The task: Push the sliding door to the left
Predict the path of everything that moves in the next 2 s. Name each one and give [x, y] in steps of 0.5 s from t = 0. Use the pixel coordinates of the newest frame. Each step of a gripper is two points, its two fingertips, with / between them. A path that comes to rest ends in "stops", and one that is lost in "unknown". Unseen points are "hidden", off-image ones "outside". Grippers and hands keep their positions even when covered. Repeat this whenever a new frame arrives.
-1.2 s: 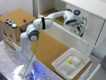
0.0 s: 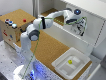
white sliding door: [83, 24] [80, 23] [78, 22] [75, 20] [71, 19]
gripper: [80, 28]/[78, 27] [79, 27]/[77, 26] [76, 26]/[74, 25] [72, 24]/[70, 23] [69, 22]/[67, 22]

